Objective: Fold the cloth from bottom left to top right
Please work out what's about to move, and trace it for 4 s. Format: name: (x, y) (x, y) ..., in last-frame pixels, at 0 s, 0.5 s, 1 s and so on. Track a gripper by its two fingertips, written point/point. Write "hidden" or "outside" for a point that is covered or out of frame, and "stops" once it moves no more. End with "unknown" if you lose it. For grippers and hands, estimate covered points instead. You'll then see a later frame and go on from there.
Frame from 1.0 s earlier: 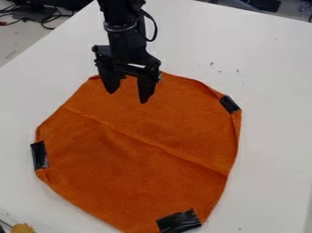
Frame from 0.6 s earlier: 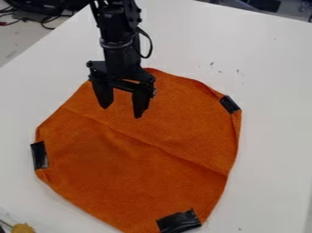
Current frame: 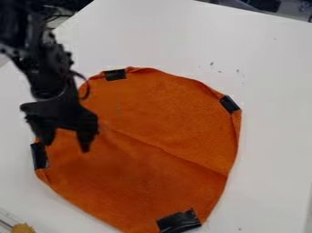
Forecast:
orange cloth with black tape: (142, 146) (142, 146) (141, 145) (140, 144) (139, 142) (148, 136) (160, 132) (162, 131) (164, 131)
black robot gripper: (47, 145)/(85, 152) (19, 149)/(56, 153) (21, 150)/(49, 152) (30, 145)/(45, 146) (36, 136)/(42, 137) (65, 99)/(71, 100) (109, 84)/(118, 87) (126, 81)/(144, 87) (144, 77)/(171, 87)

